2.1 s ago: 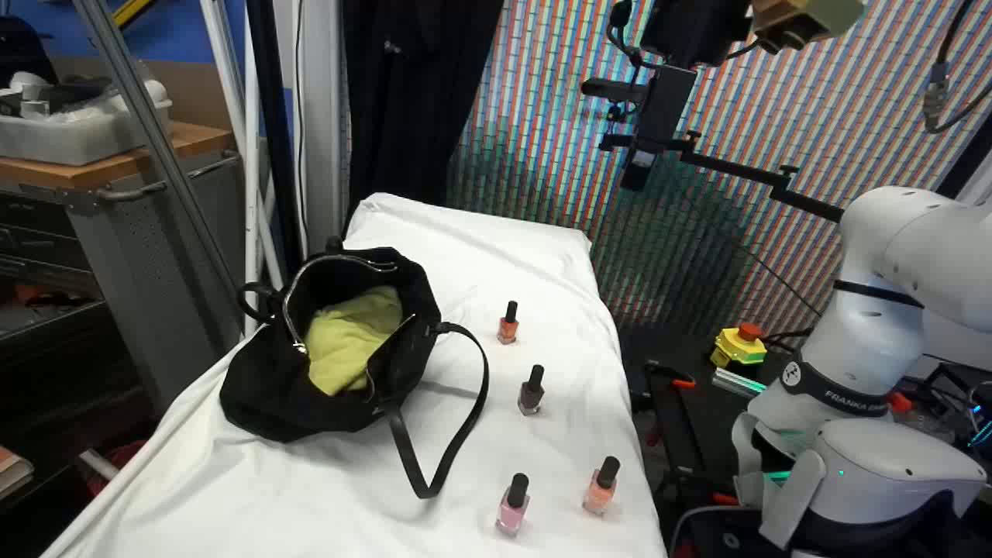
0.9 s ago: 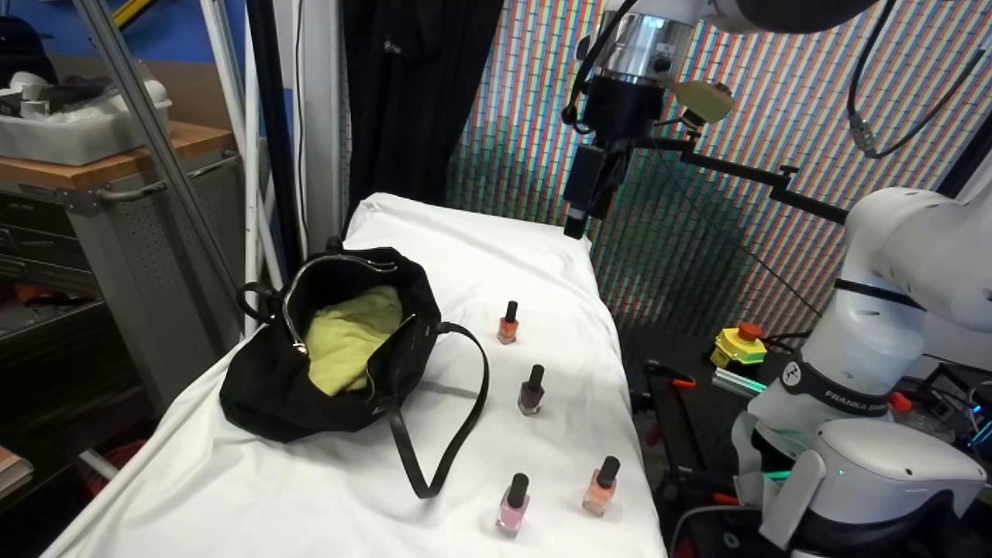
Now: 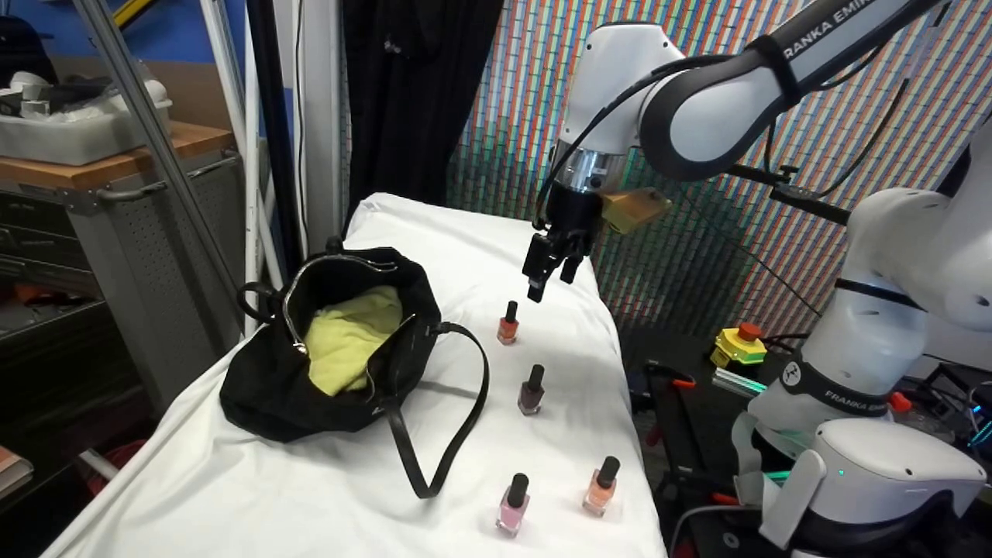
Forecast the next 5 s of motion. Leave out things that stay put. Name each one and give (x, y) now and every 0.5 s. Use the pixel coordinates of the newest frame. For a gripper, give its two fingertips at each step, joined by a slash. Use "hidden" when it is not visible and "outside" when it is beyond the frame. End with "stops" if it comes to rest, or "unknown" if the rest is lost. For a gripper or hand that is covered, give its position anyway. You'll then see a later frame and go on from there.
gripper: (564, 281)/(535, 299) (554, 308)/(524, 327) (552, 327)/(523, 348) (539, 321)/(508, 340) (536, 325)/(504, 344) (538, 334)/(505, 352) (529, 324)/(495, 339) (526, 320)/(493, 335) (525, 325)/(491, 339) (520, 323)/(487, 337) (519, 333)/(501, 342)

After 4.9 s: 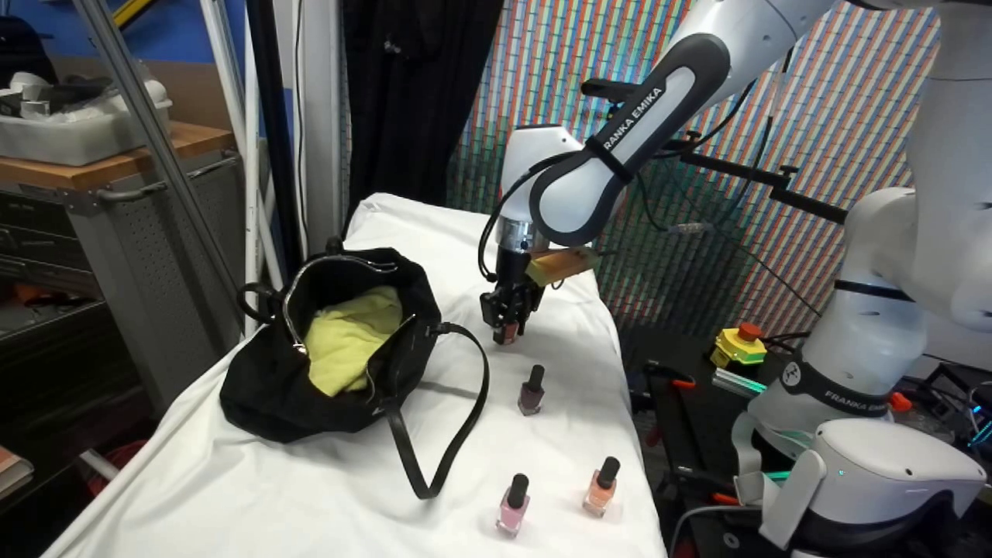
red-orange nail polish bottle: (508, 324) (519, 325) (492, 311) (463, 295) (430, 287) (387, 300) (366, 315) (377, 330) stops
gripper: (519, 331)/(498, 341) (530, 338)/(517, 347) (532, 309)/(521, 321) (495, 273)/(483, 288) (437, 285)/(424, 304) (388, 289)/(373, 308) (371, 277)/(341, 309) (393, 273)/(357, 318) (481, 262)/(457, 307) (554, 281)/(558, 328) (574, 308)/(600, 352)

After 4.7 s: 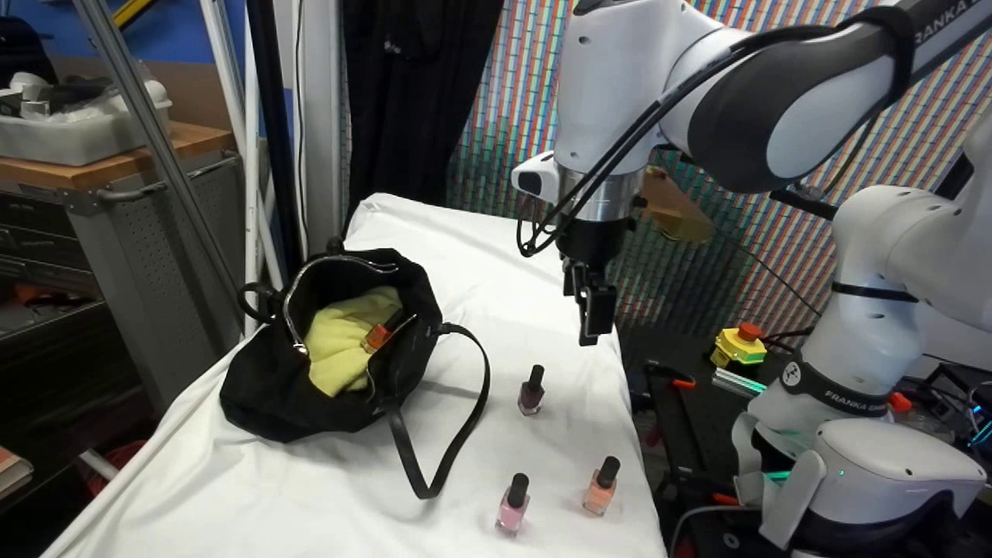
dark plum nail polish bottle: (532, 391) (532, 391) (532, 391) (532, 391) (532, 391) (532, 392) (532, 394) (530, 391) (513, 367) (460, 332) (401, 309)
gripper: (569, 293)/(584, 339) (573, 319)/(603, 363) (552, 344)/(582, 389) (535, 366)/(564, 411) (525, 377)/(551, 422) (521, 382)/(548, 427) (524, 393)/(541, 422) (524, 396)/(535, 416) (514, 368)/(524, 390) (459, 326)/(463, 351) (384, 291)/(381, 315)

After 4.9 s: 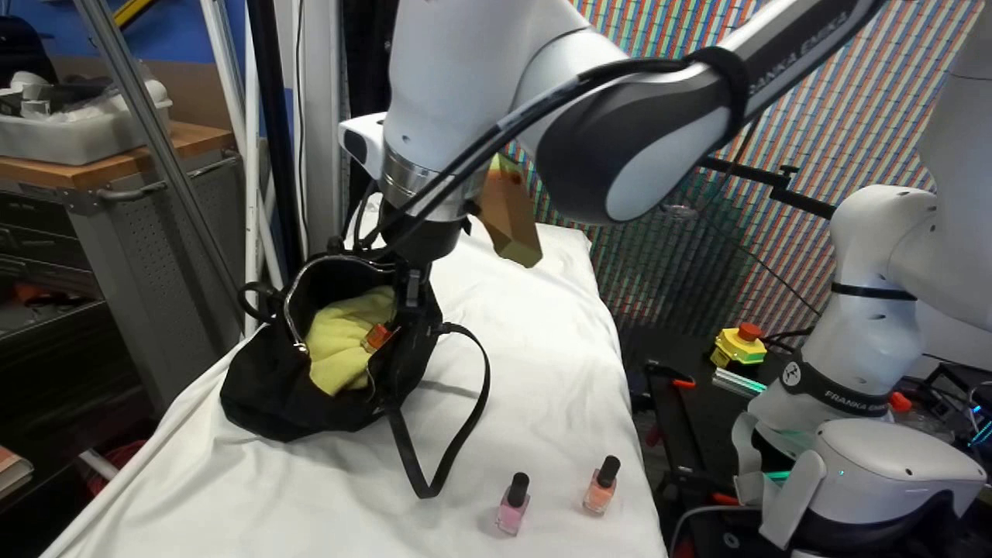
dark plum nail polish bottle: (406, 307) (386, 316) (365, 326) (361, 332) (360, 338) stops
gripper: (400, 298)/(399, 323) (359, 281)/(353, 303) (346, 274)/(334, 303) (348, 260)/(327, 308) (394, 264)/(378, 314) (485, 307)/(480, 362) (555, 374)/(557, 433) (573, 401)/(577, 461) (577, 422)/(580, 482) (577, 440)/(582, 500) (574, 451)/(582, 512)

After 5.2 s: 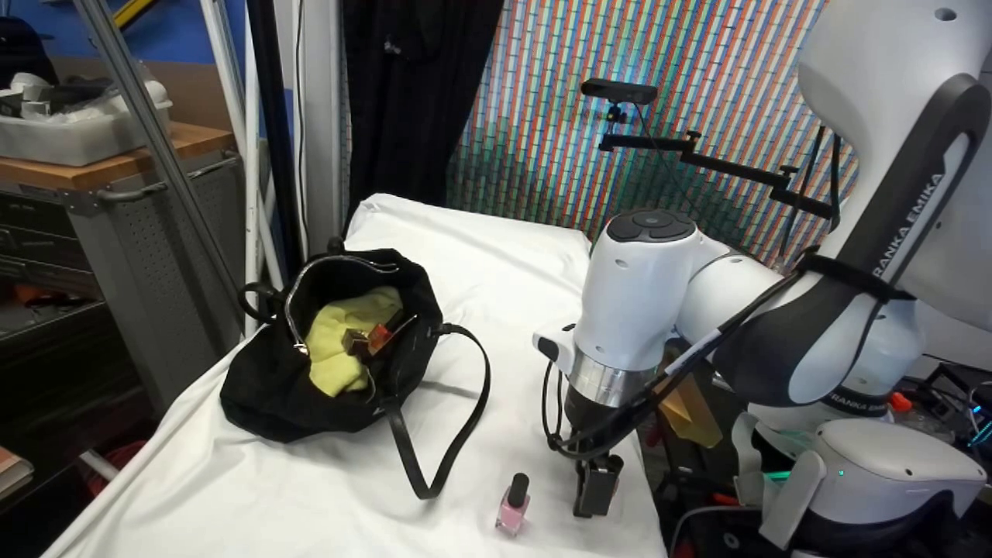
peach nail polish bottle: (601, 487) (601, 487) (601, 487) (601, 487) (601, 486) (599, 484) (597, 480) (591, 461) (524, 370) (432, 294) (374, 277)
gripper: (574, 451)/(582, 512) (571, 446)/(580, 508) (587, 448)/(602, 513) (591, 457)/(611, 524) (588, 460)/(610, 527) (589, 469)/(606, 522) (589, 481)/(598, 511) (586, 468)/(595, 496) (525, 379)/(529, 405) (422, 282)/(415, 304) (360, 266)/(349, 285)

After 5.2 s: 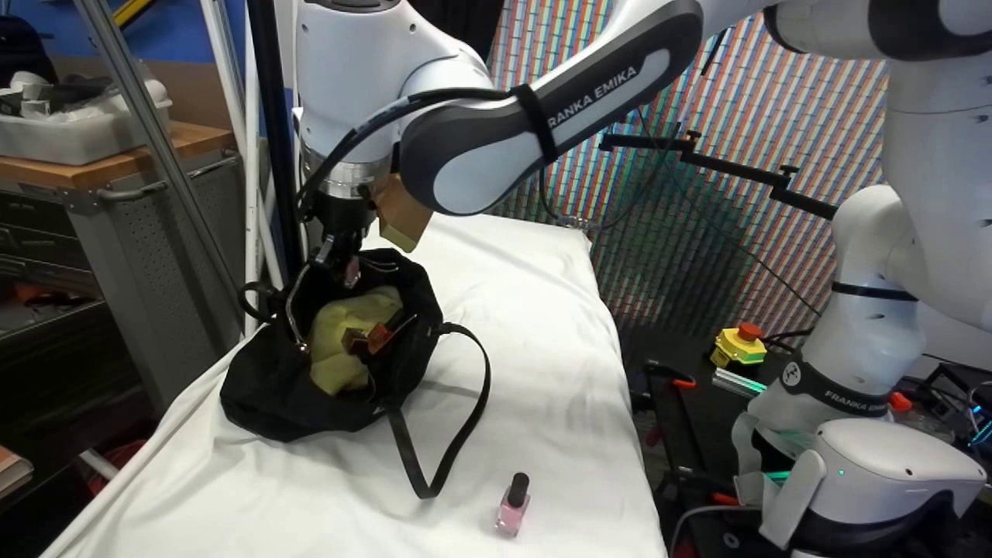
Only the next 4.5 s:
peach nail polish bottle: (350, 270) (359, 297) (368, 323) stops
gripper: (349, 261)/(336, 282) (348, 254)/(320, 296) (380, 287)/(353, 340) (479, 354)/(462, 422) (528, 423)/(516, 500) (536, 458)/(521, 533) (531, 466)/(513, 536) (520, 467)/(503, 534) (516, 469)/(501, 538) (513, 483)/(504, 533)

